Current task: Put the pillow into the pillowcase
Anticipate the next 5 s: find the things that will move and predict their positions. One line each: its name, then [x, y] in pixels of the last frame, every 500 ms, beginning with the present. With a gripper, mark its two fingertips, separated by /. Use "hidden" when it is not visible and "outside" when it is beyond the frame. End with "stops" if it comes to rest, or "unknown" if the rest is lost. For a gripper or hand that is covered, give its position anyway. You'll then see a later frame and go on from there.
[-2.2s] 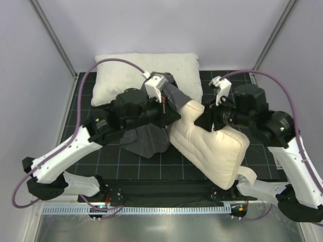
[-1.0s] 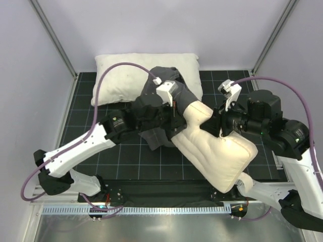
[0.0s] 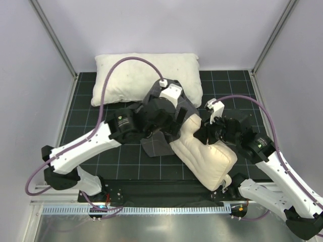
cream pillow with bear print: [200, 146] [200, 146] [199, 145] [198, 141] [201, 135] [186, 148] [176, 147] [179, 148] [180, 148] [180, 149] [182, 151]
dark grey checked pillowcase: [161, 116] [160, 116] [160, 116] [161, 115] [167, 110] [149, 123] [147, 124] [149, 128] [148, 129] [147, 131] [147, 133]
robot's left gripper: [163, 115]/[180, 124] [173, 114]/[184, 121] [185, 120]/[185, 120] [201, 134]/[201, 134] [189, 135]/[189, 135] [171, 150]/[171, 150] [150, 154]/[150, 154] [139, 145]/[152, 145] [155, 122]/[173, 126] [159, 110]/[175, 114] [170, 104]/[185, 110]
robot's right gripper: [194, 134]/[198, 132] [194, 134]/[198, 132] [197, 134]/[202, 131] [196, 131]/[200, 128] [199, 130]/[203, 127] [173, 148]/[176, 143] [166, 162]/[174, 149] [195, 135]/[211, 138] [196, 133]/[212, 136] [196, 135]/[196, 135] [199, 136]/[199, 136]

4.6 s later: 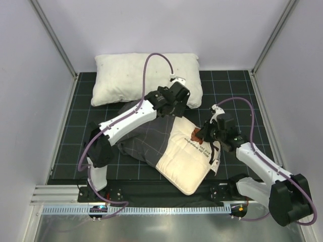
cream pillow with bear print: [180, 149] [182, 151] [185, 150] [189, 141] [194, 139] [191, 145] [183, 147] [179, 147] [175, 145] [168, 141] [153, 137]
dark grey checked pillowcase: [146, 131] [147, 133] [148, 135] [147, 133] [149, 135] [146, 144] [138, 148] [136, 148] [136, 147] [132, 145] [121, 145]
robot's left gripper: [162, 106]/[178, 111] [169, 107]/[183, 114] [174, 110]/[174, 110] [180, 97]/[180, 97] [206, 109]/[206, 109] [202, 112]/[202, 112] [168, 107]/[168, 107] [164, 104]/[164, 104] [176, 110]/[176, 110] [203, 112]/[203, 112] [196, 114]/[196, 114]
robot's right gripper: [196, 135]/[197, 135] [199, 136]/[200, 136] [199, 135]/[199, 135] [209, 115]/[209, 115] [197, 119]/[197, 119] [194, 123]/[195, 122] [204, 127]/[220, 123] [206, 140]/[220, 146] [196, 143]/[196, 143] [192, 127]/[192, 127] [166, 138]/[167, 138]

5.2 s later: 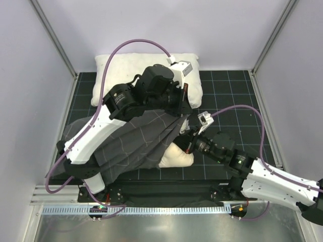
cream pillow with bear print: [157, 141] [197, 125] [212, 116] [210, 113] [208, 113] [208, 113] [199, 115] [183, 124] [173, 137] [167, 142] [164, 146]
dark grey checked pillowcase: [123, 143] [156, 135] [173, 132] [178, 132] [180, 131] [175, 132] [165, 135] [150, 142] [141, 147] [137, 149] [133, 150]
robot's left gripper: [192, 111]/[192, 111] [192, 79]/[193, 79] [163, 82]/[177, 88] [170, 136]/[188, 145] [174, 126]/[194, 133] [185, 112]/[192, 113] [201, 106]/[201, 106] [189, 106]/[189, 106] [178, 106]/[178, 106] [176, 106]/[191, 110] [184, 111]/[184, 111]
robot's right gripper: [171, 138]/[172, 138] [213, 118]/[213, 118] [212, 107]/[212, 107] [211, 104]/[212, 104] [209, 104]/[210, 104] [209, 105]/[209, 105] [203, 106]/[203, 106] [186, 112]/[187, 112] [180, 125]/[180, 124] [175, 131]/[175, 131] [176, 135]/[176, 135]

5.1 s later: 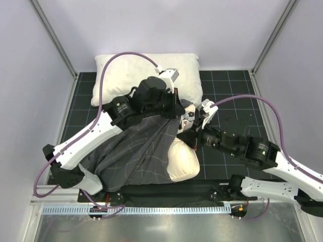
cream pillow with bear print: [164, 147] [179, 144] [175, 143] [166, 134] [156, 139] [138, 140] [144, 139] [145, 139] [152, 119] [168, 118] [165, 108]
dark grey checked pillowcase: [132, 150] [131, 149] [127, 152] [120, 150] [115, 150] [105, 144] [104, 148] [101, 148] [167, 133] [195, 126] [154, 116]
robot's left gripper: [184, 111]/[184, 111] [165, 110]/[165, 110] [151, 115]/[151, 115] [131, 113]/[131, 113] [111, 114]/[111, 114] [117, 112]/[117, 112] [111, 113]/[111, 113] [110, 114]/[110, 114] [128, 101]/[128, 101] [148, 92]/[148, 92] [138, 83]/[138, 83]
robot's right gripper: [177, 136]/[178, 134] [210, 134]/[222, 130] [204, 130]/[221, 131] [204, 122]/[221, 124] [177, 141]/[186, 136] [147, 150]/[159, 142] [160, 139]/[171, 137] [153, 140]/[153, 140] [173, 106]/[173, 106] [219, 94]/[219, 94] [192, 94]/[192, 94]

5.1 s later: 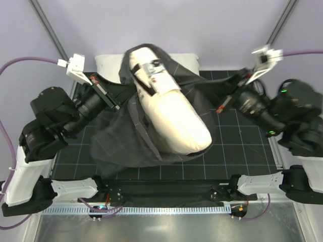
cream pillow with bear print: [165, 107] [159, 112] [161, 108] [189, 109] [187, 112] [153, 111] [163, 125] hidden hidden hidden hidden
dark grey checked pillowcase: [149, 115] [154, 108] [159, 105] [194, 102] [186, 108] [149, 97] [163, 119] [218, 98] [200, 107] [177, 132] [176, 132]
robot's left gripper: [140, 87]/[140, 87] [155, 78]/[155, 78] [142, 90]/[144, 90] [174, 70]/[175, 69] [156, 63]/[156, 63] [109, 46]/[109, 46] [106, 33]/[106, 33] [193, 25]/[193, 25] [130, 82]/[130, 82] [89, 120]/[103, 109] [99, 126]/[115, 117]
robot's right gripper: [198, 83]/[198, 83] [212, 80]/[212, 80] [212, 71]/[212, 71] [240, 57]/[240, 57] [214, 63]/[214, 63] [187, 75]/[187, 75] [242, 64]/[243, 64] [302, 28]/[302, 28] [166, 76]/[167, 76] [121, 126]/[128, 120] [146, 116]/[159, 108]

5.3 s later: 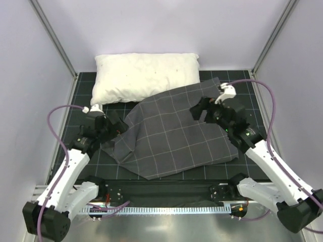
dark grey checked pillowcase: [176, 132] [175, 131] [174, 132] [174, 133] [173, 133] [173, 133] [173, 133] [176, 130] [181, 127] [191, 131] [186, 132]
robot's left gripper: [114, 134]/[127, 126] [126, 137]/[134, 131] [135, 124]/[135, 124] [115, 128]/[126, 119] [100, 130]/[114, 121] [95, 135]/[111, 127] [107, 142]/[119, 131] [122, 131]/[128, 123] [144, 119]/[144, 118] [163, 129]/[163, 118] [149, 124]/[156, 113]
robot's right gripper: [191, 109]/[206, 110] [215, 119]/[224, 128] [207, 128]/[214, 137] [214, 126]/[226, 136] [234, 126]/[248, 133] [232, 128]/[246, 135] [221, 127]/[236, 135] [221, 130]/[231, 142] [211, 124]/[217, 134] [214, 122]/[220, 131] [212, 125]/[218, 135]

